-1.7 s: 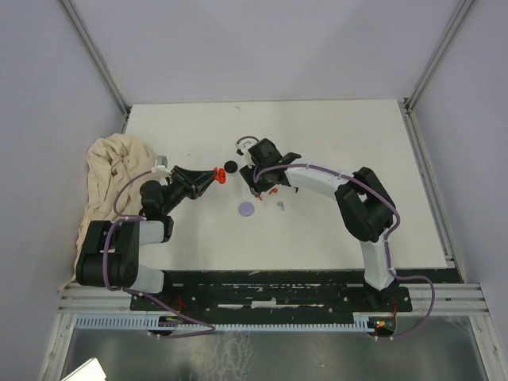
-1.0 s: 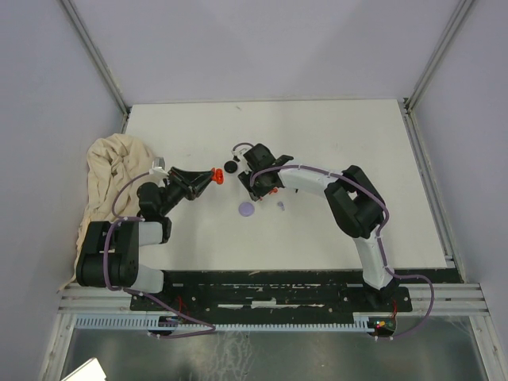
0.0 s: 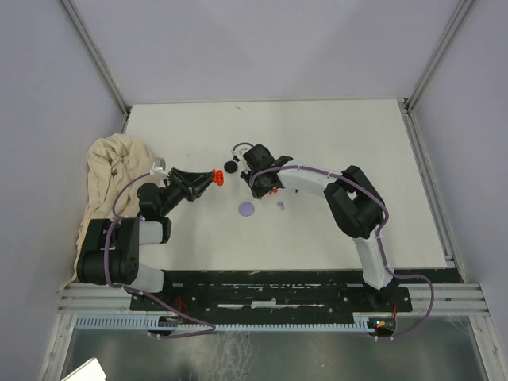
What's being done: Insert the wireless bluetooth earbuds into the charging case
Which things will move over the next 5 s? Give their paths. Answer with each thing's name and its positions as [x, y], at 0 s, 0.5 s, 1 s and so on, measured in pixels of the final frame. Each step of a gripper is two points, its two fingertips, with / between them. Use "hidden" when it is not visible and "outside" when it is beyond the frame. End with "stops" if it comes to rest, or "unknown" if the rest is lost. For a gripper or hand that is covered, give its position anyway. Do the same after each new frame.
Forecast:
orange charging case: [217, 177] [223, 176] [234, 177] [242, 177] [246, 177] [247, 176] [247, 175] [247, 175] [249, 176] [247, 177] [242, 179]
orange earbud: [260, 197] hidden [255, 158] [251, 161] [250, 164] [248, 171] [248, 172] [248, 172] hidden hidden hidden
robot's left gripper: [213, 177]/[213, 174] [215, 178]/[215, 176] [230, 176]/[229, 173] [238, 176]/[237, 173] [243, 176]/[242, 173] [244, 175]/[243, 172] [244, 174]/[243, 171] [245, 174]/[244, 171] [245, 174]/[244, 171] [244, 177]/[243, 173] [240, 180]/[239, 176]
robot's right gripper: [256, 194]/[258, 193] [258, 184]/[260, 183] [250, 159]/[253, 157] [248, 159]/[250, 156] [248, 168]/[250, 166] [247, 172]/[249, 169] [246, 173]/[248, 170] [247, 176]/[249, 173] [247, 182]/[255, 168] [269, 148]/[286, 139] [272, 185]/[284, 178]

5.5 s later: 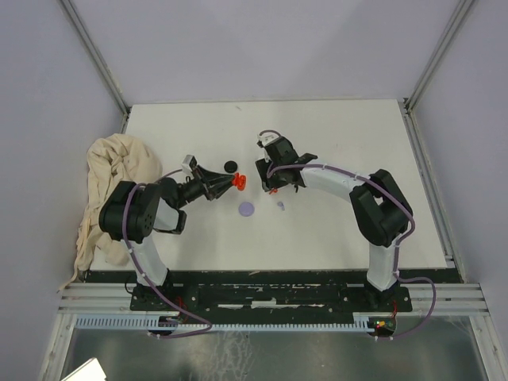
robot's right gripper: [264, 187]/[276, 182] [255, 192]/[267, 187] [255, 193]/[267, 188] [259, 198]/[271, 193] [260, 188]/[271, 180] [270, 192]/[279, 182] [272, 196]/[279, 186] [271, 195]/[277, 186] [272, 192]/[276, 186] [273, 186]/[275, 184] [264, 164]/[266, 163]

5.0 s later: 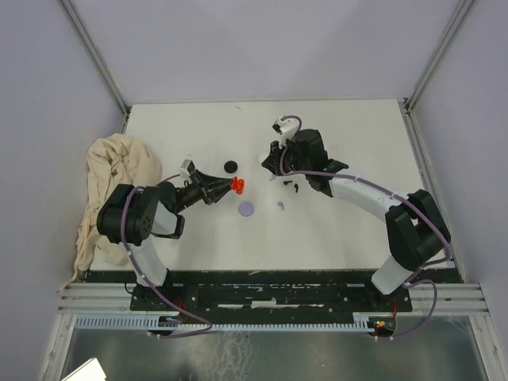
orange charging case: [237, 185] [245, 186] [245, 185] [245, 184] [246, 183] [246, 182] [245, 179] [245, 177] [246, 171] [249, 173] [251, 178]
robot's left gripper: [234, 184]/[233, 181] [242, 184]/[241, 181] [243, 183]/[242, 179] [243, 181]/[242, 178] [243, 181]/[242, 178] [243, 180]/[242, 177] [242, 177]/[241, 173] [242, 175]/[241, 172] [239, 168]/[238, 165] [247, 171]/[245, 168] [246, 179]/[245, 175]
robot's right gripper: [264, 163]/[266, 162] [247, 168]/[249, 167] [244, 174]/[246, 172] [246, 175]/[248, 174] [246, 175]/[248, 174] [246, 175]/[248, 174] [247, 174]/[249, 172] [252, 171]/[264, 165] [253, 189]/[275, 176] [244, 190]/[265, 176] [248, 180]/[272, 168]

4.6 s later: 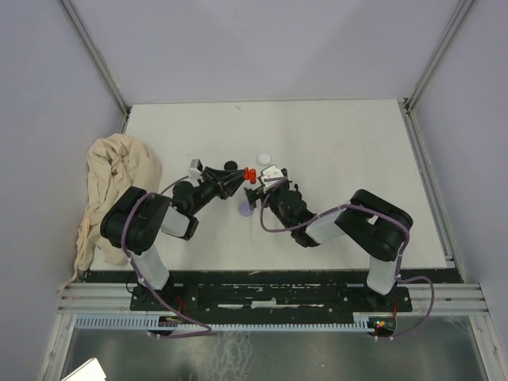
robot's left gripper: [246, 175]/[245, 171] [246, 180]/[245, 176] [247, 181]/[246, 177] [250, 179]/[250, 175] [249, 178]/[250, 175] [246, 181]/[250, 174] [232, 172]/[240, 162] [202, 186]/[210, 176] [198, 188]/[206, 178] stops
robot's right gripper: [245, 187]/[267, 174] [251, 181]/[274, 169] [263, 179]/[288, 168] [289, 156]/[316, 153] [290, 171]/[316, 165] [289, 174]/[316, 168] [274, 176]/[298, 168] [246, 208]/[265, 194] [237, 211]/[256, 201] [241, 211]/[257, 204] [241, 212]/[258, 205]

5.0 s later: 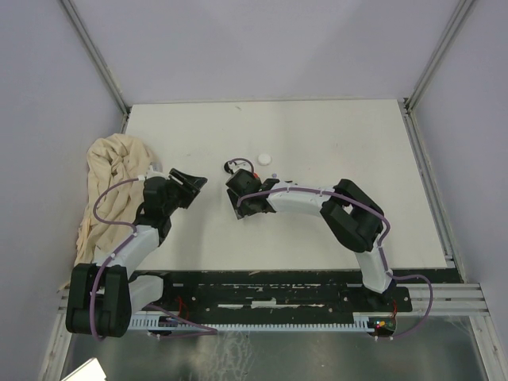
purple charging case: hidden hidden hidden [248, 199] [248, 200] [248, 201] [248, 201] [248, 200] [248, 198] [246, 193] [243, 189]
robot's left gripper: [198, 190]/[205, 179] [199, 190]/[205, 179] [221, 197]/[226, 187] [230, 195]/[234, 187] [241, 199]/[245, 192] [244, 199]/[248, 194] [245, 199]/[247, 195] [246, 199]/[247, 196] [245, 196]/[247, 194] [242, 185]/[243, 183] [241, 181]/[242, 179]
robot's right gripper: [241, 212]/[258, 205] [244, 211]/[257, 205] [248, 208]/[258, 198] [249, 204]/[256, 192] [247, 208]/[252, 195] [247, 209]/[252, 197] [247, 209]/[251, 196] [247, 209]/[252, 197] [245, 203]/[255, 187] [250, 182]/[269, 171] [253, 186]/[273, 177]

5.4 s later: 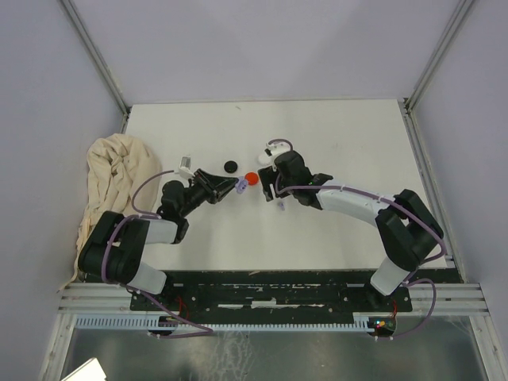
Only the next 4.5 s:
purple charging case: [241, 186] [238, 185] [237, 184] [236, 184] [236, 184] [241, 185] [255, 185] [254, 180] [255, 184] [256, 186]
robot's left gripper: [236, 181]/[237, 179] [233, 181]/[234, 179] [232, 181]/[232, 178] [231, 181]/[232, 179] [231, 181]/[231, 178] [237, 183]/[236, 180] [251, 182]/[250, 178] stops
robot's right gripper: [265, 190]/[284, 182] [276, 199]/[290, 193] [277, 205]/[288, 200] [277, 205]/[285, 202] [278, 203]/[282, 202] [267, 174]/[270, 172] [252, 174]/[255, 172] [253, 181]/[255, 179] stops

